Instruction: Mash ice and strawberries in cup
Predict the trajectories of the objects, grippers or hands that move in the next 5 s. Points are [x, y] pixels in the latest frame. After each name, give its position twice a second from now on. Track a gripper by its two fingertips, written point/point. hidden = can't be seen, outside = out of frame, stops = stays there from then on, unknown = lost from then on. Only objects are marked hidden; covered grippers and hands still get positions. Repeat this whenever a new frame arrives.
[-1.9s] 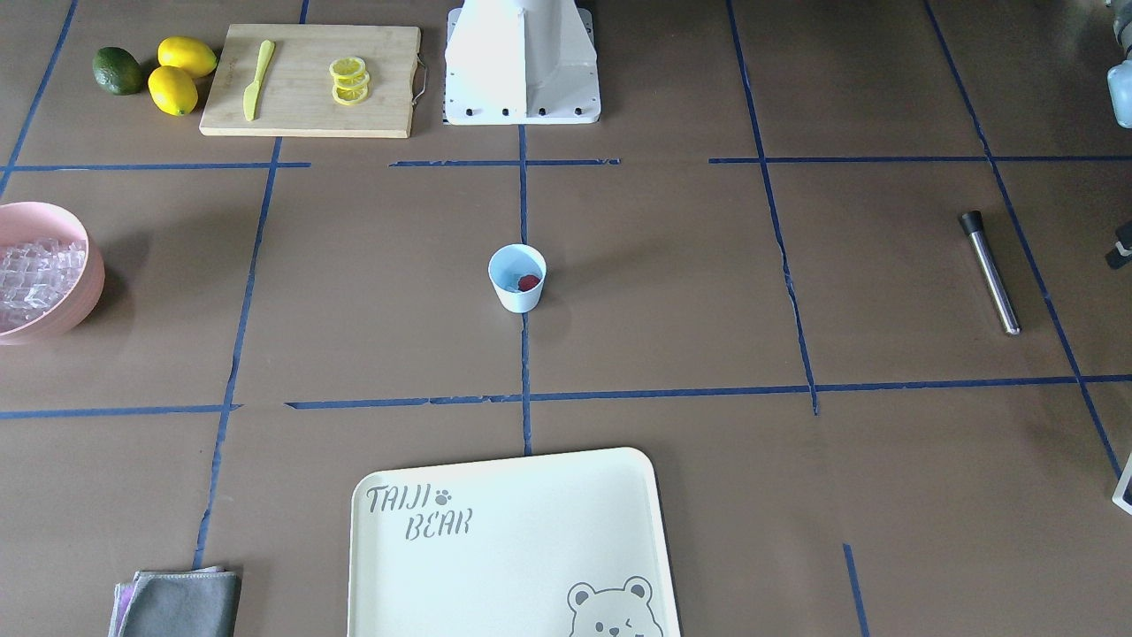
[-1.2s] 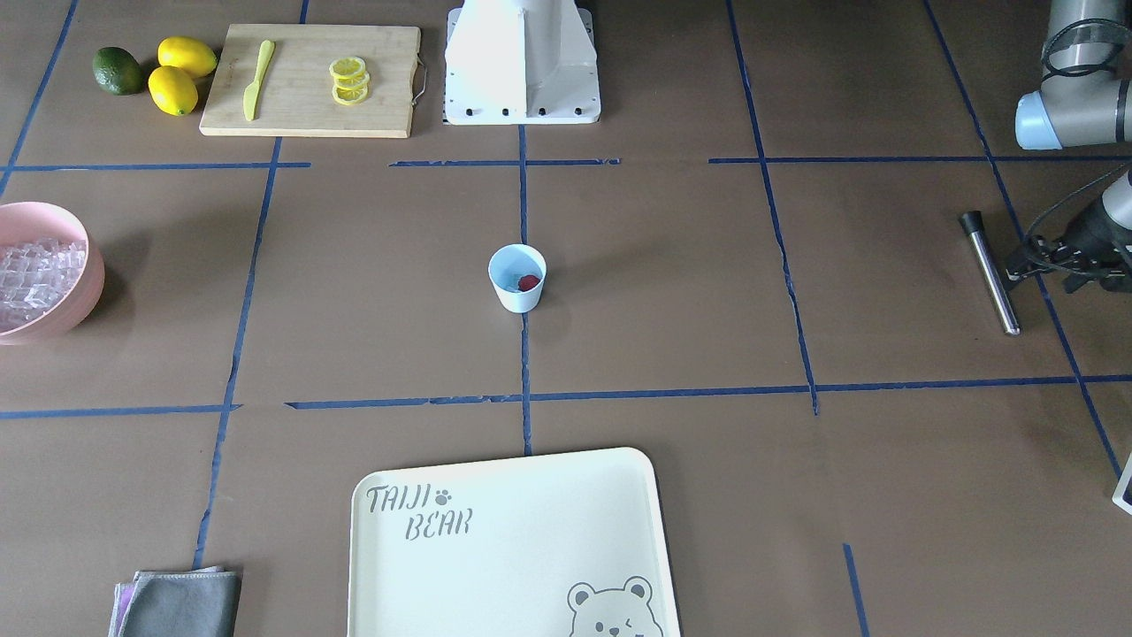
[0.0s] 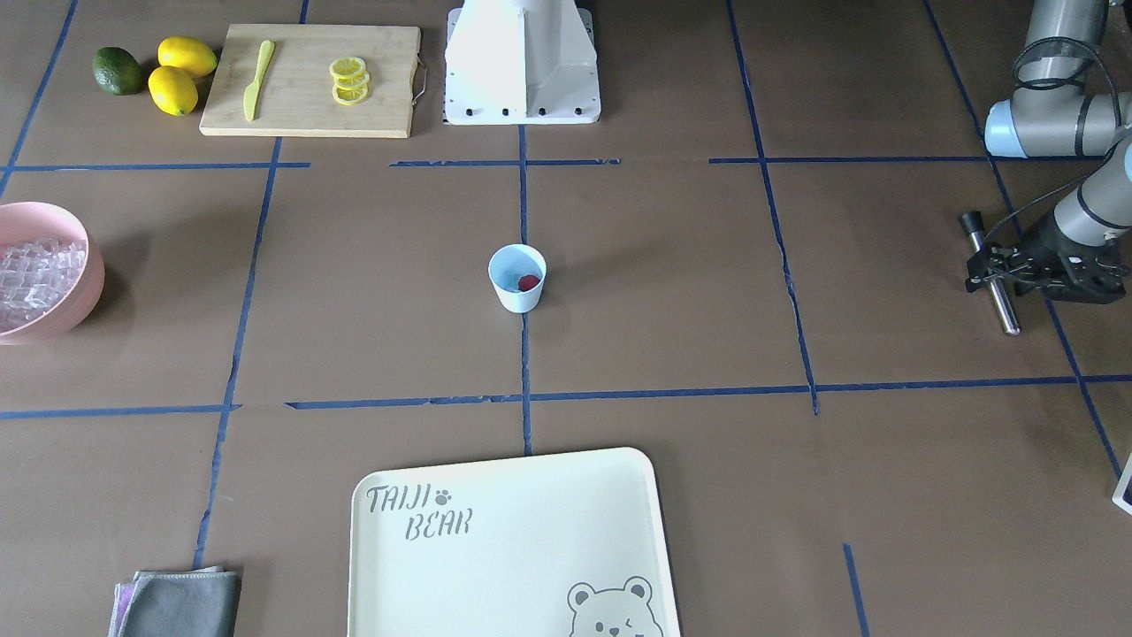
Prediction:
steel muddler with black tip: [990, 273] [974, 285] [953, 299] [839, 294] [701, 255] [565, 217] [520, 189] [505, 196] [508, 222] [503, 220] [499, 217]
robot's left gripper: [1003, 294]/[967, 291] [985, 302]/[968, 300] [950, 330]/[931, 323] [848, 355]/[829, 340] [698, 305]/[683, 284] [557, 236]/[545, 216] [497, 188]/[485, 168] [491, 208]/[480, 190] [494, 230]/[483, 213] stops

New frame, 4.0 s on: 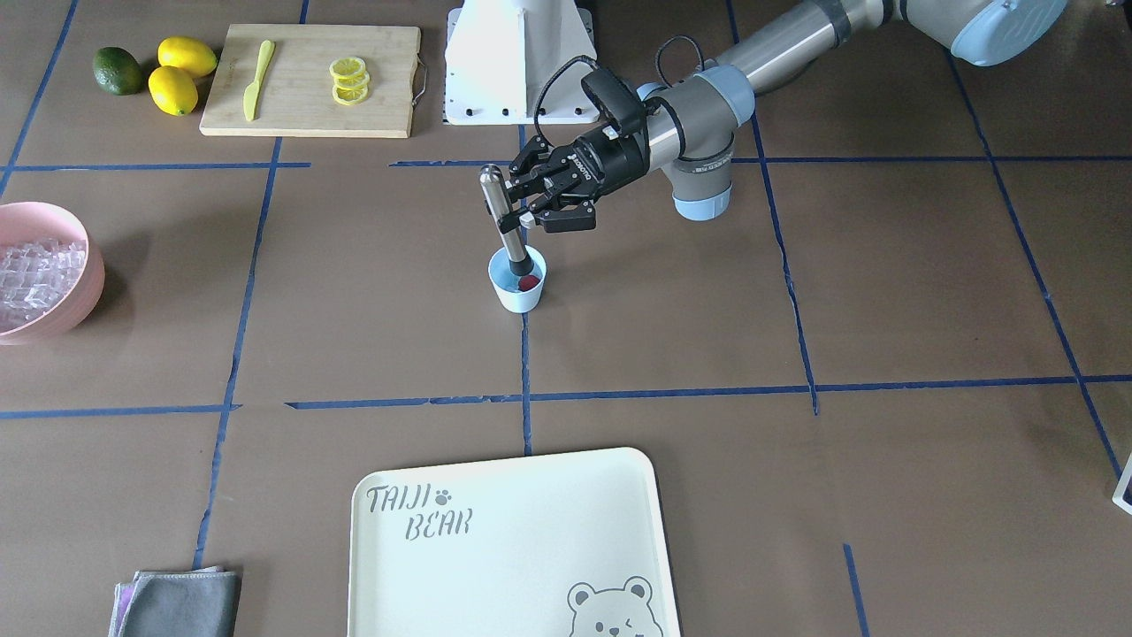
steel muddler with black tip: [508, 223] [503, 220] [499, 217] [488, 191] [507, 173] [582, 200] [737, 265] [887, 308] [1029, 315] [1097, 312] [1065, 298]
robot's left gripper: [494, 230]/[483, 213] [495, 235]/[484, 219] [492, 233]/[481, 217] [473, 205]/[460, 188] [471, 171]/[457, 155] [568, 218]/[551, 205] [716, 285]/[696, 273] [916, 351]/[890, 340] [1108, 350]/[1083, 346] [1129, 313]/[1107, 313] [1088, 313]/[1069, 314]

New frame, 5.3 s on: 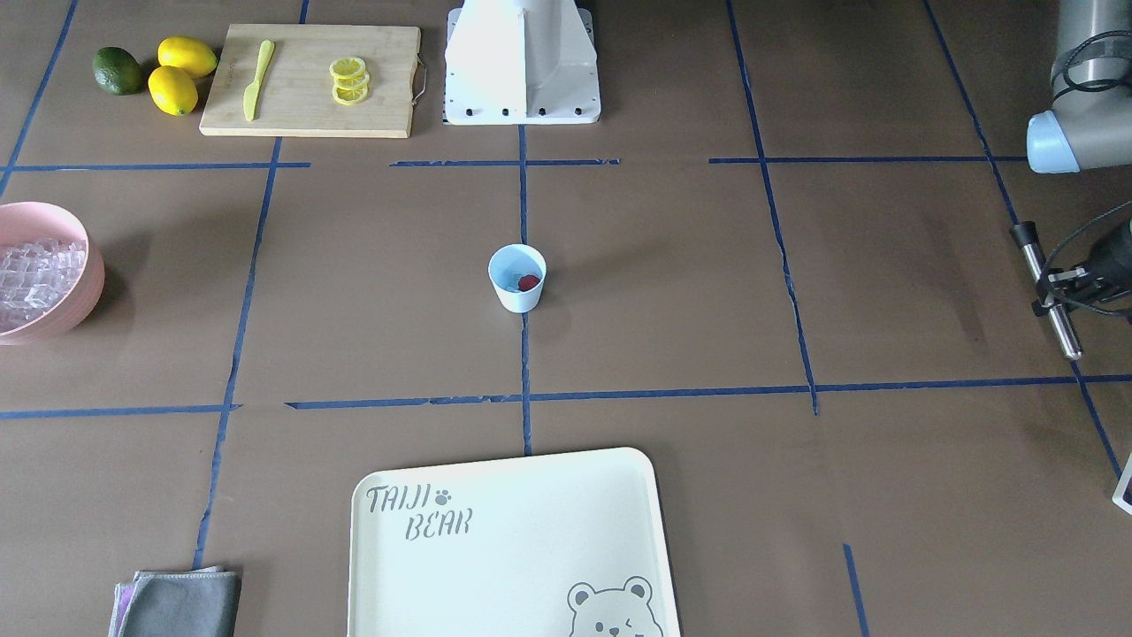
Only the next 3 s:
steel muddler with black tip: [1049, 290] [1026, 291] [1003, 292] [992, 292] stops
robot's left gripper: [1047, 310]/[1029, 311] [1016, 304]/[997, 304] [1022, 302]/[976, 301] [1060, 300]/[1000, 294] outside outside outside

